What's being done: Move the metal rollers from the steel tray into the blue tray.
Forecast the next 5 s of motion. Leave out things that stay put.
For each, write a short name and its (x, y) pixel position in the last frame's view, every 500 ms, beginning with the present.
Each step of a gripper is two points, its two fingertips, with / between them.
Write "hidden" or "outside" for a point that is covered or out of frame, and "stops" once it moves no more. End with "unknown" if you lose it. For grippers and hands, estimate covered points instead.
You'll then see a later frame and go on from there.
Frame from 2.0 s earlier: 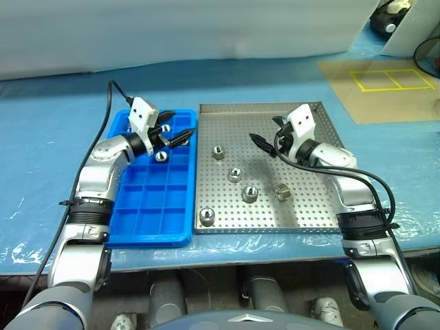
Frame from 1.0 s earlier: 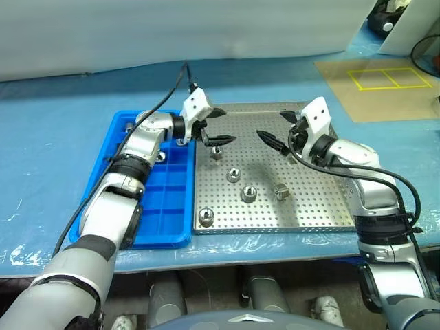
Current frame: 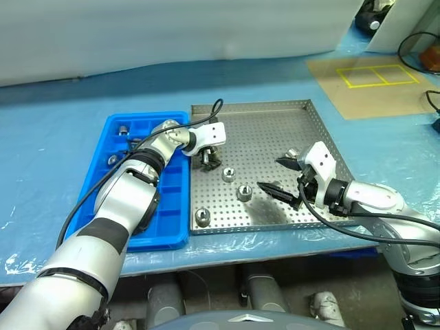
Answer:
metal roller: (211, 154) (209, 153) (204, 153) (214, 136) (176, 129) (133, 154) (111, 166) (121, 179) (116, 187) (110, 188) hidden
metal roller: (228, 175) (227, 174) (223, 174) (228, 175) (239, 175) (249, 177) (251, 177) (248, 177) (245, 176) (243, 177) (239, 175)
metal roller: (244, 193) (243, 192) (239, 192) (243, 193) (254, 195) (263, 198) (266, 199) (262, 198) (259, 196) (258, 196) (254, 195)
metal roller: (276, 189) (274, 190) (270, 188) (276, 189) (286, 194) (295, 199) (297, 200) (294, 199) (291, 197) (290, 197) (287, 195)
blue compartment tray: (137, 181) (135, 181) (131, 183) (137, 181) (148, 176) (159, 171) (161, 171) (157, 171) (151, 172) (146, 173) (143, 174)
left gripper: (217, 148)/(220, 164) (212, 149)/(215, 161) (208, 148)/(210, 160) (220, 132)/(224, 145) (182, 121)/(186, 135) (134, 146)/(142, 159) (113, 157)/(122, 167) (124, 168)/(132, 182) (127, 162)/(142, 181) (156, 130)/(169, 150) (215, 135)/(223, 159)
right gripper: (275, 160)/(256, 182) (278, 156)/(258, 179) (278, 151)/(257, 172) (265, 142)/(246, 164) (229, 133)/(217, 159) (203, 135)/(198, 162) (200, 138)/(195, 165) (203, 138)/(198, 166) (205, 138)/(199, 165) (216, 138)/(207, 164) (237, 135)/(224, 160)

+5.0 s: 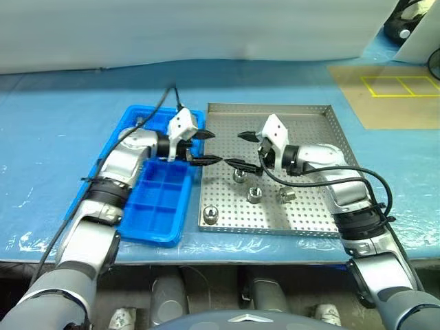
metal roller: hidden hidden (109, 188) (109, 188) (108, 188) (106, 190) (109, 188) (114, 188) (118, 188) (119, 190) (116, 192)
blue compartment tray: (143, 174) (144, 173) (145, 173) (145, 173) (145, 173) (143, 173) (145, 173) (150, 173) stops
left gripper: (215, 135)/(223, 159) (188, 125)/(198, 149) (161, 115)/(173, 138) (149, 119)/(164, 142) (151, 121)/(166, 144) (156, 124)/(170, 146) (155, 141)/(166, 164) (158, 138)/(170, 162) (159, 137)/(171, 159) (164, 138)/(176, 160) (188, 140)/(198, 162)
right gripper: (237, 135)/(224, 160) (212, 143)/(204, 160) (187, 151)/(184, 160) (166, 166)/(166, 173) (169, 181)/(173, 188) (165, 182)/(168, 189) (159, 186)/(163, 192) (171, 188)/(175, 194) (179, 187)/(183, 192) (177, 178)/(181, 184) (224, 135)/(223, 141)

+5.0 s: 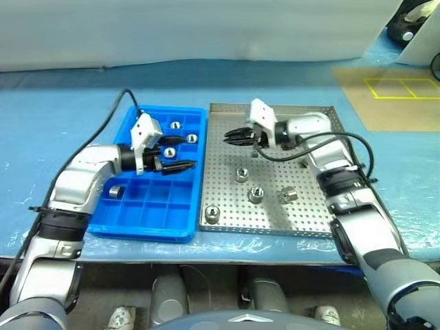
metal roller: (116, 192) hidden hidden (109, 199) (108, 200) (105, 203) (104, 204) hidden (121, 192) stops
metal roller: (241, 175) (237, 174) (234, 174) (235, 175) (234, 174) (232, 173) (217, 158) (168, 157) (130, 162) (133, 162) (144, 159)
metal roller: (256, 195) (252, 194) (249, 193) (250, 194) (249, 194) (248, 194) (247, 194) (251, 195) (261, 197) stops
metal roller: (289, 195) (285, 193) (282, 191) (282, 192) (281, 192) (280, 191) (279, 191) (284, 193) (294, 198) stops
metal roller: (307, 162) (301, 159) (297, 157) (299, 157) (298, 157) (294, 157) (294, 157) hidden hidden hidden hidden
blue compartment tray: (151, 173) (146, 175) (142, 177) (143, 177) (142, 178) (139, 179) (139, 179) (145, 177) (156, 173) stops
left gripper: (188, 140)/(198, 162) (218, 143)/(225, 166) (234, 152)/(236, 175) (237, 159)/(237, 182) (237, 164)/(237, 185) (238, 168)/(239, 185) (225, 153)/(227, 168) (176, 150)/(183, 164) (137, 154)/(148, 166) (138, 155)/(148, 165) (148, 153)/(157, 163)
right gripper: (224, 135)/(223, 141) (261, 139)/(250, 153) (271, 153)/(255, 173) (276, 154)/(257, 173) (280, 156)/(260, 174) (281, 155)/(262, 173) (268, 150)/(250, 169) (238, 141)/(225, 162) (213, 140)/(205, 163) (213, 140)/(205, 164) (221, 142)/(211, 166)

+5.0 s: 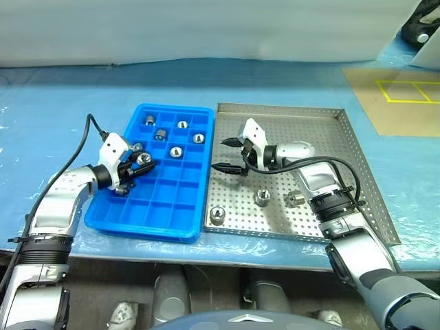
metal roller: (122, 190) (121, 190) hidden (102, 205) (101, 206) (102, 206) hidden hidden (120, 192) hidden hidden
metal roller: (144, 159) (148, 168) (141, 172) (130, 177) (129, 178) (130, 177) (133, 176) (136, 174) hidden (148, 168) (150, 168)
metal roller: (263, 197) (261, 197) (255, 195) (245, 193) (244, 192) (235, 183) (212, 159) (189, 135) (148, 163) (157, 181) (166, 194)
metal roller: (295, 199) (293, 197) (287, 194) (277, 189) (276, 188) (277, 189) (280, 190) (283, 192) (292, 197) stops
blue compartment tray: (157, 172) (156, 173) (149, 175) (137, 179) (136, 180) (137, 180) (140, 179) (143, 177) (154, 173) stops
left gripper: (148, 153)/(157, 163) (153, 142)/(170, 162) (211, 126)/(220, 152) (253, 162)/(252, 188) (252, 179)/(248, 205) (243, 173)/(241, 198) (218, 151)/(220, 171) (193, 129)/(199, 144) (151, 157)/(159, 171) (159, 175)/(169, 189) (159, 166)/(171, 190)
right gripper: (221, 142)/(211, 166) (225, 140)/(214, 162) (258, 144)/(247, 167) (286, 168)/(274, 199) (290, 169)/(274, 196) (285, 167)/(269, 194) (269, 161)/(257, 188) (254, 154)/(244, 182) (228, 151)/(223, 179) (225, 154)/(221, 183) (227, 155)/(223, 183)

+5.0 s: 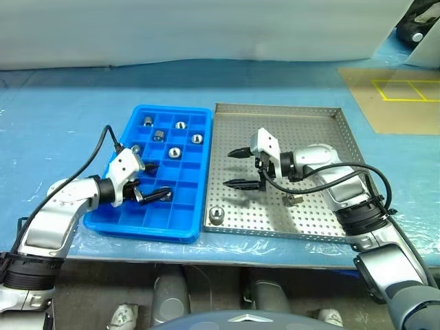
metal roller: hidden (122, 191) hidden hidden hidden hidden (107, 200) (111, 197) (116, 194) (121, 190) (114, 195)
metal roller: (150, 168) hidden hidden hidden hidden hidden (134, 175) (139, 172) (144, 170) (149, 168) (142, 170)
metal roller: (166, 194) (167, 191) (157, 195) (157, 195) (156, 195) (155, 195) (154, 196) (158, 194) (162, 192) (166, 190) hidden
metal roller: (294, 198) (294, 197) (283, 192) (283, 191) (278, 185) (262, 173) (242, 158) (218, 155) (206, 163) (194, 171) (185, 173)
metal roller: hidden hidden (300, 159) (299, 157) (299, 157) hidden hidden hidden hidden (314, 163) (306, 160)
blue compartment tray: (156, 173) (156, 173) (144, 177) (144, 177) (143, 177) (142, 177) (141, 177) (146, 176) (150, 174) (155, 172) (149, 175)
left gripper: (159, 166)/(171, 190) (199, 140)/(208, 168) (221, 147)/(230, 176) (223, 151)/(230, 179) (222, 151)/(230, 179) (208, 146)/(217, 173) (191, 140)/(201, 166) (173, 140)/(185, 166) (165, 143)/(177, 170) (156, 146)/(170, 173) (194, 142)/(204, 170)
right gripper: (227, 155)/(223, 183) (245, 160)/(240, 188) (278, 177)/(271, 204) (287, 181)/(277, 203) (282, 184)/(277, 192) (265, 171)/(260, 180) (246, 156)/(241, 166) (222, 148)/(218, 161) (210, 148)/(206, 164) (198, 147)/(195, 166) (235, 141)/(227, 157)

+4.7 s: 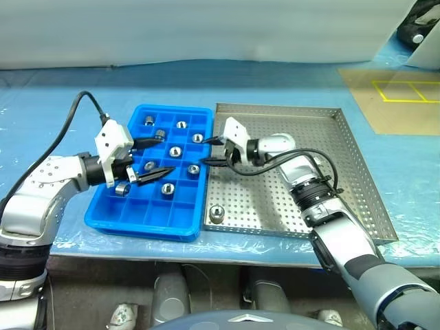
metal roller: (122, 189) (109, 199) (99, 206) (100, 206) hidden hidden (115, 195) (128, 187) (133, 185) hidden hidden
metal roller: (151, 166) (137, 173) (126, 178) hidden hidden hidden hidden (156, 166) (160, 164) (158, 164) hidden
metal roller: (168, 189) hidden hidden hidden (148, 199) (151, 198) (161, 193) (172, 189) (177, 188) (175, 190) (161, 196)
metal roller: (193, 171) (180, 174) (170, 177) (173, 178) (171, 178) (174, 178) (186, 175) (194, 173) hidden (199, 172) (187, 174)
metal roller: (315, 163) (300, 158) (288, 153) (291, 154) (284, 153) (256, 154) (210, 171) (188, 197) (185, 208) (188, 218) (178, 222)
blue compartment tray: (157, 172) (144, 177) (134, 181) (135, 180) (134, 181) (137, 179) (149, 175) (162, 171) (166, 170) (164, 171) (151, 175)
left gripper: (163, 140)/(176, 168) (215, 143)/(223, 171) (255, 145)/(259, 173) (249, 143)/(252, 171) (236, 145)/(240, 172) (208, 145)/(215, 171) (160, 155)/(174, 181) (137, 177)/(154, 203) (147, 177)/(163, 204) (172, 157)/(186, 184) (196, 160)/(203, 188)
right gripper: (201, 142)/(199, 160) (258, 140)/(246, 155) (301, 141)/(284, 153) (294, 149)/(282, 159) (288, 149)/(275, 157) (255, 150)/(246, 160) (200, 167)/(201, 183) (176, 195)/(184, 212) (180, 190)/(187, 209) (197, 159)/(203, 184) (221, 167)/(220, 194)

